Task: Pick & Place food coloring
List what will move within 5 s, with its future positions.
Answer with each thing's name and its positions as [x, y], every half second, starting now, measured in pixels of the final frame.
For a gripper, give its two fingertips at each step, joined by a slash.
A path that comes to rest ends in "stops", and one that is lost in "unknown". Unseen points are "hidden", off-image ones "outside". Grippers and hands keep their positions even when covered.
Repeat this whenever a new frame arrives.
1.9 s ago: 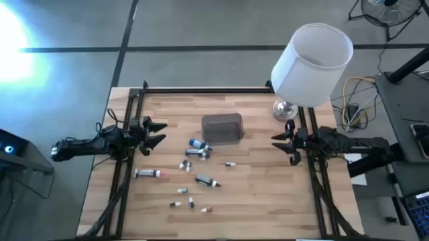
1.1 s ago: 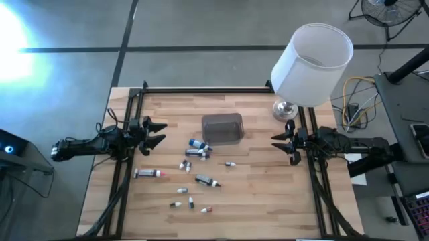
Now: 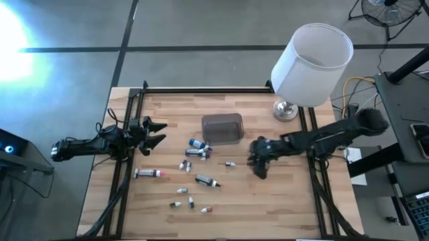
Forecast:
robot's right gripper: [246, 164]/[247, 161] [232, 167]/[233, 158] [233, 167]/[233, 160] [234, 160]/[234, 160] [235, 130]/[235, 130] [251, 169]/[248, 162] [245, 164]/[241, 154] [245, 163]/[241, 156] [245, 162]/[245, 160] [228, 132]/[229, 128] [231, 138]/[236, 126]

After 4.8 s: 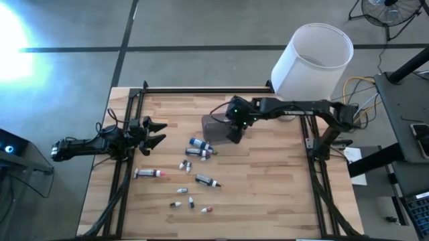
small dark green bottle: [183, 164] [183, 164] [183, 164] [183, 164] [183, 164] hidden hidden hidden hidden hidden [213, 141]
robot's left gripper: [168, 127]/[168, 136] [164, 122]/[161, 126] [160, 151]/[163, 157] [169, 156]/[175, 161] [176, 162]/[183, 167] [180, 163]/[186, 168] [180, 163]/[186, 168] [181, 163]/[183, 165] [192, 151]/[192, 152] [215, 131]/[218, 133] [157, 122]/[167, 127]
robot's right gripper: [227, 135]/[232, 126] [237, 148]/[242, 137] [242, 151]/[248, 141] [253, 161]/[260, 152] [257, 164]/[262, 153] [246, 160]/[251, 150] [250, 155]/[255, 146] [249, 154]/[253, 146] [247, 149]/[253, 141] [252, 141]/[257, 132] [244, 145]/[252, 138]

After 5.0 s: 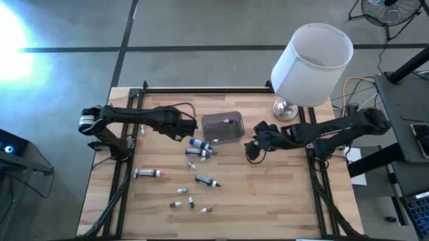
small white-capped bottle: [142, 130] hidden hidden hidden hidden hidden hidden hidden [212, 138] stops
robot's left gripper: [157, 122]/[167, 127] [143, 131]/[153, 130] [139, 131]/[148, 129] [141, 130]/[150, 128] [140, 129]/[146, 128] [144, 132]/[147, 132] [197, 112]/[199, 112] [218, 126]/[220, 128] [219, 124]/[222, 130] [195, 151]/[197, 158] [177, 155]/[179, 162]
robot's right gripper: [244, 145]/[252, 138] [244, 141]/[252, 134] [244, 138]/[253, 132] [244, 138]/[253, 132] [244, 138]/[253, 132] [244, 139]/[253, 132] [245, 137]/[254, 131] [245, 153]/[250, 144] [240, 164]/[243, 151] [218, 200]/[216, 183] [206, 223]/[204, 207]

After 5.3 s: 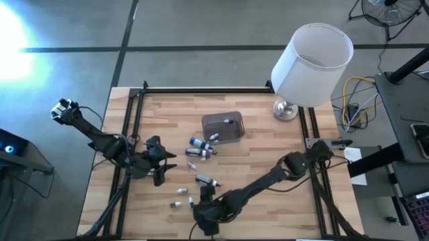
robot's left gripper: [176, 157]/[177, 164] [176, 159]/[177, 166] [173, 158]/[175, 165] [180, 168]/[182, 173] [190, 178]/[193, 183] [192, 195]/[188, 201] [203, 175]/[200, 182] [214, 177]/[211, 184] [214, 180]/[212, 186] [214, 179]/[213, 183] [224, 156]/[226, 161]
robot's right gripper: [201, 217]/[200, 205] [205, 213]/[204, 207] [201, 184]/[201, 182] [223, 131]/[224, 129] [227, 136]/[228, 126] [232, 145]/[230, 129] [235, 145]/[237, 130] [242, 142]/[247, 127] [247, 142]/[254, 128] [245, 139]/[253, 126] [247, 127]/[258, 116]

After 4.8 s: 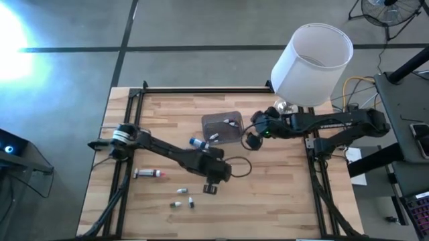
robot's left gripper: [221, 169]/[221, 174] [223, 146]/[226, 149] [221, 151]/[223, 156] [228, 157]/[230, 162] [227, 157]/[229, 162] [228, 156]/[230, 161] [229, 153]/[231, 158] [230, 153]/[232, 158] [230, 153]/[232, 158] [231, 153]/[233, 158] [223, 151]/[225, 156]
robot's right gripper: [245, 132]/[255, 120] [248, 132]/[258, 121] [240, 148]/[248, 136] [234, 157]/[240, 144] [231, 159]/[238, 148] [225, 157]/[236, 152] [225, 158]/[233, 156] [226, 158]/[232, 156] [226, 157]/[231, 156] [227, 156]/[230, 155] [239, 153]/[242, 151]

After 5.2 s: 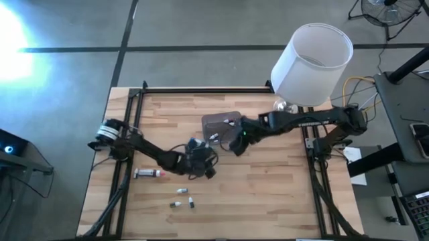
large pink-tipped bottle: [151, 173] [151, 173] [151, 173] [151, 173] [151, 173] hidden hidden hidden hidden hidden [171, 138]
robot's left gripper: [213, 151]/[216, 155] [196, 150]/[200, 154] [183, 148]/[186, 151] [176, 160]/[179, 163] [159, 172]/[160, 177] [158, 174]/[157, 180] [158, 173]/[157, 178] [159, 173]/[158, 178] [157, 175]/[157, 178] [175, 144]/[177, 146] [171, 132]/[174, 133]
robot's right gripper: [237, 142]/[240, 139] [231, 130]/[233, 125] [234, 133]/[238, 125] [239, 136]/[242, 125] [236, 153]/[238, 142] [234, 158]/[236, 147] [235, 168]/[239, 157] [232, 169]/[235, 158] [231, 168]/[234, 159] [223, 145]/[229, 138] [217, 147]/[222, 140]

